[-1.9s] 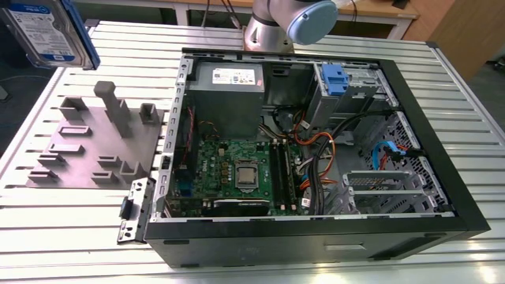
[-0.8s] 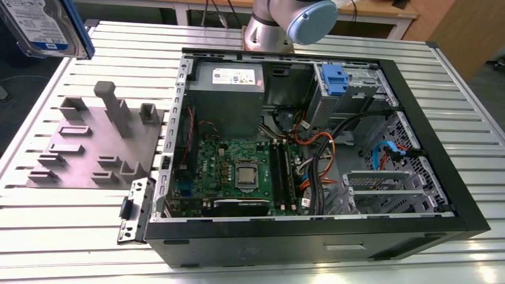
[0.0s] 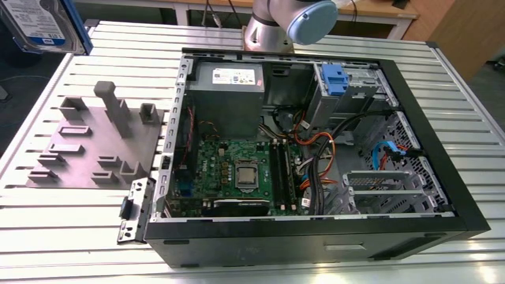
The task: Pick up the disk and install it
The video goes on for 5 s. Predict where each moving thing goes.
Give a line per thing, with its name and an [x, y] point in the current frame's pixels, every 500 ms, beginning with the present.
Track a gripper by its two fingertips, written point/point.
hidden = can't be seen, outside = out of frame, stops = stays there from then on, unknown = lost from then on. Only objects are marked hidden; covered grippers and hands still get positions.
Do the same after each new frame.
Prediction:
hard disk in blue caddy: [39, 16] [39, 16] [38, 16] [37, 18] [35, 16] [33, 14] stops

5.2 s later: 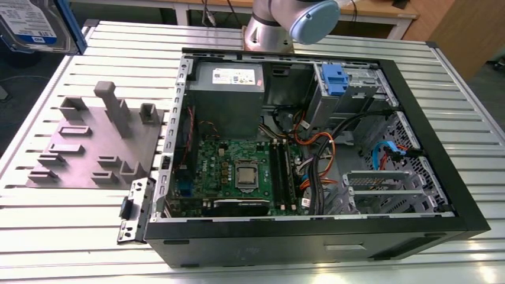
hard disk in blue caddy: [31, 13] [34, 14] [36, 15] [36, 17] [36, 19] [36, 20] [37, 21] [40, 22] [42, 22] stops

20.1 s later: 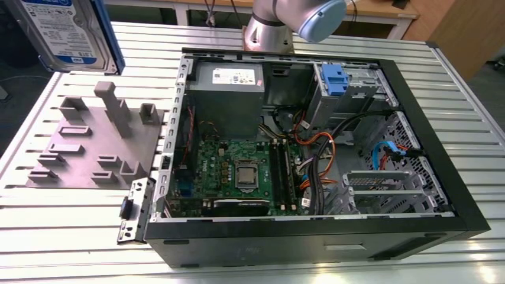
hard disk in blue caddy: [71, 32] [70, 36] [70, 39] [74, 39] [76, 39] [77, 39] [78, 39] stops
gripper: outside outside outside/[13, 1] outside/[18, 2] outside/[19, 2] outside/[21, 2] outside/[22, 2] outside/[23, 2] outside/[24, 2] stops

